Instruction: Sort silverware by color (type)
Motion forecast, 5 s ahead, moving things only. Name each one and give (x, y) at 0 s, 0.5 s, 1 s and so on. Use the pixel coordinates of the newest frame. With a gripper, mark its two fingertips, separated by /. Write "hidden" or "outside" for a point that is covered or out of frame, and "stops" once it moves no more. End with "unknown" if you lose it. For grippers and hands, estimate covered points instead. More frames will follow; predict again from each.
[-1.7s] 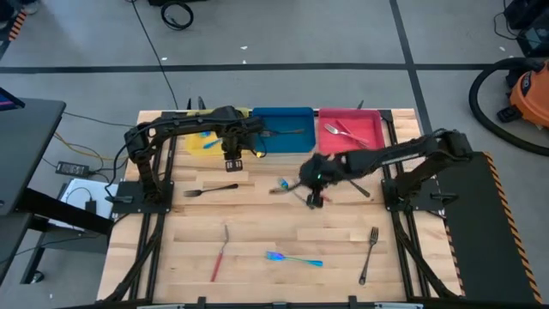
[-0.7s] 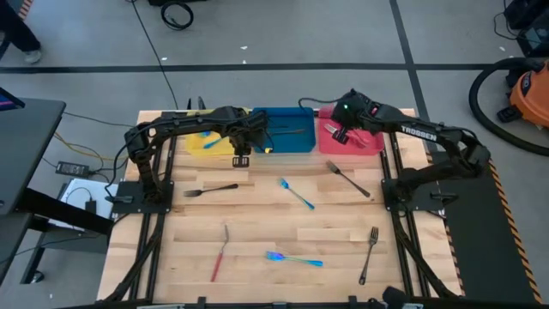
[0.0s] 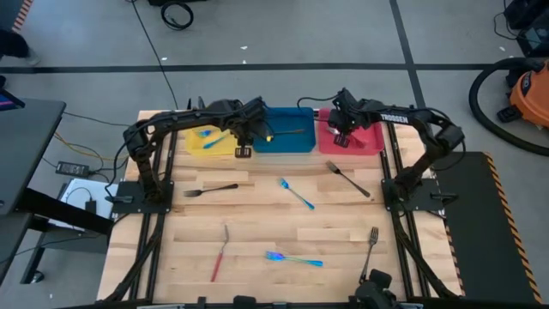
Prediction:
robot's left gripper: (252, 138)/(251, 142) (255, 129)/(255, 133) (257, 137)/(257, 141) (279, 147)/(277, 151) (288, 166)/(286, 170) (285, 163)/(286, 170) (279, 175)/(279, 181) (279, 174)/(280, 179) (279, 177)/(280, 181) (283, 178)/(284, 183) (284, 179)/(285, 184)
robot's right gripper: (339, 130)/(339, 130) (338, 127)/(339, 123) (334, 122)/(336, 118) (338, 123)/(340, 120) (333, 135)/(335, 130) (334, 142)/(336, 138) (333, 149)/(334, 145) (331, 154)/(332, 149) stops

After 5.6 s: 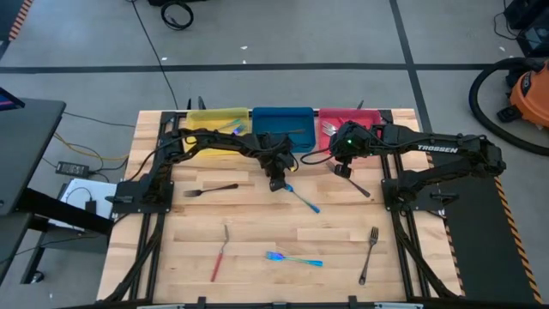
iridescent blue fork: (301, 197) (302, 192) (299, 173) (287, 148) (268, 129) (250, 122) (237, 119) (230, 123) (222, 128) stops
robot's left gripper: (285, 185)/(285, 185) (285, 183)/(285, 183) (282, 162)/(282, 162) (268, 140)/(268, 140) (249, 121)/(249, 121) (231, 120)/(231, 120) (215, 116)/(215, 116) (203, 123)/(203, 123) (208, 131)/(209, 131) (213, 133)/(216, 135) (216, 129)/(220, 132)
robot's right gripper: (330, 155)/(331, 150) (331, 155)/(332, 151) (332, 156)/(333, 151) (334, 156)/(335, 151) (335, 151)/(337, 147) (335, 147)/(337, 143) (333, 140)/(336, 136) (335, 138)/(337, 134) (335, 138)/(337, 135) (334, 140)/(336, 137) (331, 146)/(333, 142)

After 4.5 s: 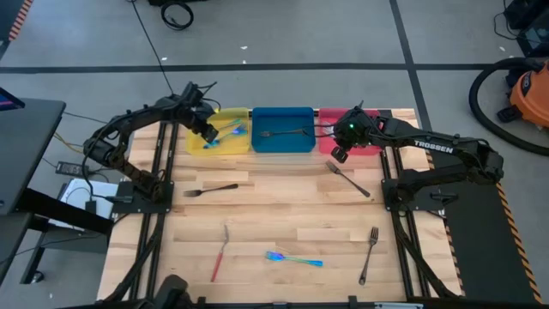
black fork: (348, 179) (348, 179) (348, 179) (348, 179) (348, 179) (348, 179) (348, 179) (348, 178) (349, 178) (346, 175) (327, 155)
robot's left gripper: (213, 133)/(216, 135) (216, 129)/(220, 132) (240, 141)/(242, 145) (255, 159)/(255, 165) (264, 166)/(264, 173) (266, 169)/(266, 175) (267, 172)/(267, 178) (268, 173)/(267, 179) (268, 173)/(267, 179) (268, 172)/(267, 179) (266, 162)/(266, 169)
robot's right gripper: (334, 140)/(336, 137) (331, 146)/(333, 142) (332, 152)/(336, 145) (335, 160)/(340, 155) (332, 164)/(337, 159) (330, 165)/(335, 159) (329, 170)/(332, 164) (329, 171)/(332, 166) (330, 170)/(333, 166) (329, 170)/(331, 166) (312, 146)/(314, 142)

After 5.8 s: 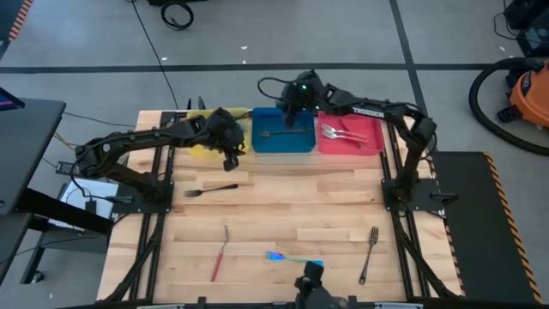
black fork: (296, 123) (291, 131) (288, 136) stops
pink-handled fork: (220, 253) (220, 253) (220, 253) (220, 253) (220, 253) (220, 253) (220, 253) (226, 243) (248, 188) (265, 141) (271, 126)
robot's left gripper: (245, 148)/(246, 153) (242, 142)/(243, 147) (242, 143)/(243, 149) (240, 169)/(243, 174) (230, 206)/(234, 210) (223, 234)/(229, 236) (227, 243)/(233, 244) (230, 240)/(230, 240) (249, 187)/(249, 187) (271, 137)/(271, 138) (278, 120)/(278, 120)
robot's right gripper: (277, 106)/(279, 102) (276, 125)/(278, 120) (275, 127)/(276, 120) (277, 122)/(279, 114) (284, 111)/(287, 102) (287, 112)/(289, 102) (287, 112)/(289, 103) (287, 112)/(289, 103) (294, 117)/(295, 108) (296, 132)/(295, 123) (283, 132)/(282, 122)

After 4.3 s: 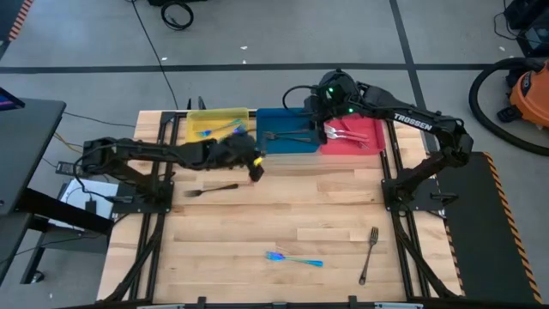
pink-handled fork: (261, 154) (270, 130) (273, 124) (278, 123) (304, 122) (329, 120) (339, 126) (348, 132) stops
robot's left gripper: (265, 155)/(265, 155) (276, 121)/(276, 121) (278, 120)/(278, 120) (278, 120)/(278, 120) (276, 118)/(278, 122) (266, 119)/(268, 124) (261, 131)/(262, 136) (259, 134)/(260, 139) (246, 145)/(249, 150) (243, 161)/(245, 166) (247, 181)/(248, 186)
robot's right gripper: (296, 128)/(296, 118) (291, 134)/(289, 124) (275, 133)/(274, 124) (272, 131)/(272, 126) (280, 125)/(280, 123) (318, 113)/(319, 111) (343, 123)/(344, 121) (349, 136)/(350, 134) (349, 138)/(352, 134) (344, 134)/(348, 127) (323, 164)/(326, 159)

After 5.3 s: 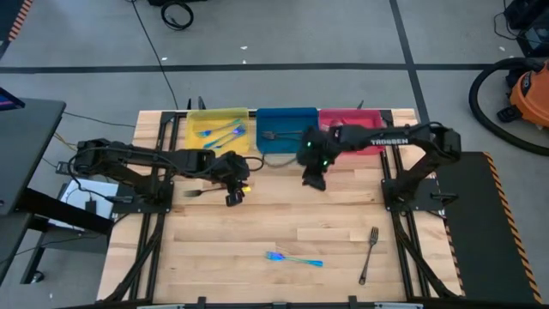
iridescent blue fork: (294, 259) (294, 259) (294, 259) (294, 259) (294, 259) (294, 259) (294, 257) (293, 254) (292, 224) (289, 187) (286, 150)
robot's left gripper: (247, 180)/(248, 185) (245, 184)/(246, 189) (245, 192)/(246, 198) (247, 195)/(248, 200) (249, 194)/(250, 200) (249, 194)/(250, 200) (250, 194)/(250, 200) (250, 194)/(251, 200) (256, 183)/(257, 188) (265, 163)/(265, 169) (277, 137)/(279, 147)
robot's right gripper: (304, 185)/(304, 179) (287, 224)/(284, 216) (287, 247)/(284, 240) (293, 261)/(291, 254) (293, 262)/(291, 254) (293, 264)/(291, 256) (291, 260)/(290, 253) (290, 253)/(290, 252) (282, 216)/(282, 215) (290, 165)/(290, 165) (286, 139)/(286, 138)

